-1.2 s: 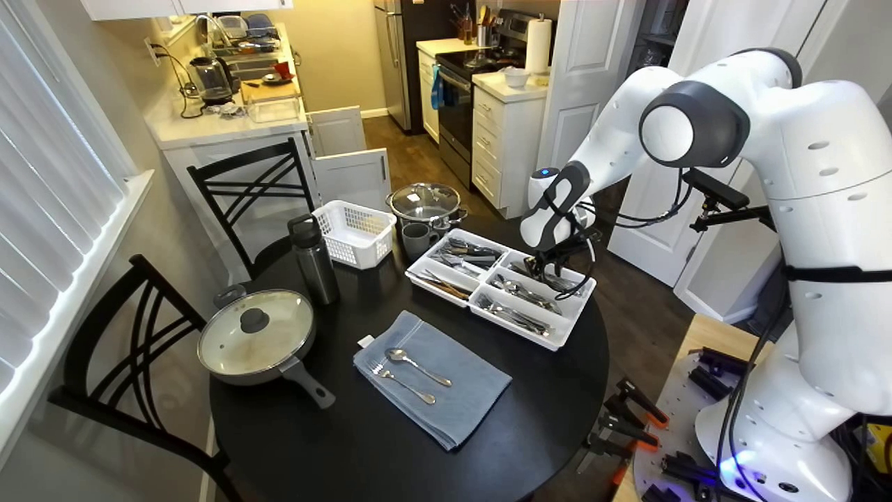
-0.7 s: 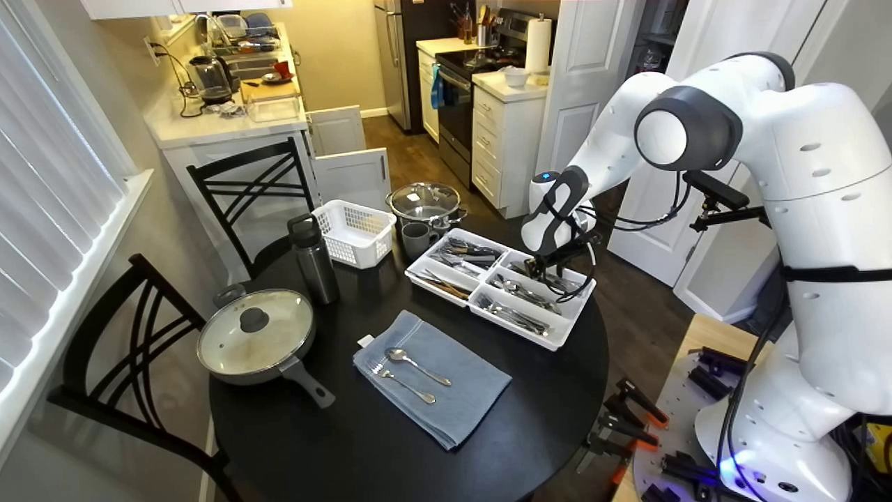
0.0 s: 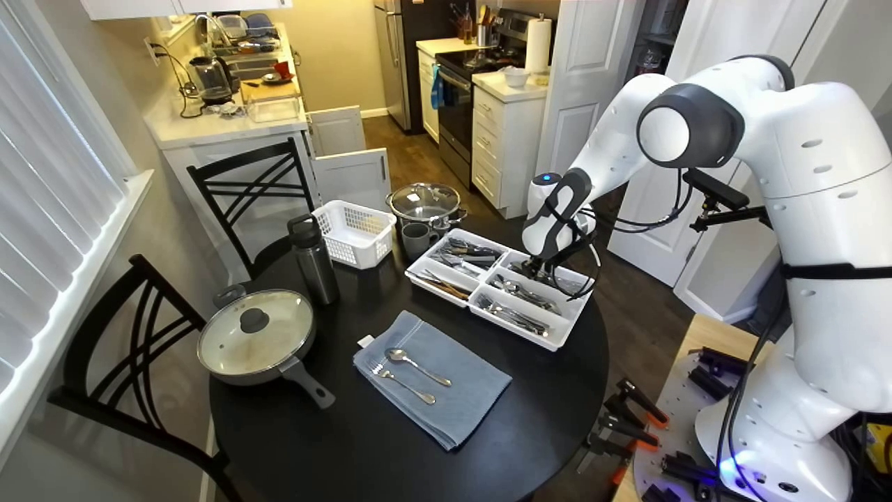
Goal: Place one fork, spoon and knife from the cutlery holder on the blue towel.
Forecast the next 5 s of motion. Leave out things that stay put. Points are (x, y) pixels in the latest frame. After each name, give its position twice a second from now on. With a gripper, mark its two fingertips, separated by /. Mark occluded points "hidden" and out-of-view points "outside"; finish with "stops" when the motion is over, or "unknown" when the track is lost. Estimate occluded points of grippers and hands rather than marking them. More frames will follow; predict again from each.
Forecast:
silver table knife: (544, 280) (544, 280) (542, 277) (540, 273) (533, 272) (495, 298) (457, 333) (443, 350) stops
gripper: (548, 272)/(534, 282) (541, 278)/(537, 284) (541, 278)/(539, 281) (539, 268)/(537, 271) (527, 268)/(525, 270) (485, 292)/(482, 294) (448, 332)/(445, 334) (437, 347)/(434, 350) (437, 348)/(434, 351) (446, 334)/(434, 342) (456, 303)/(434, 315)

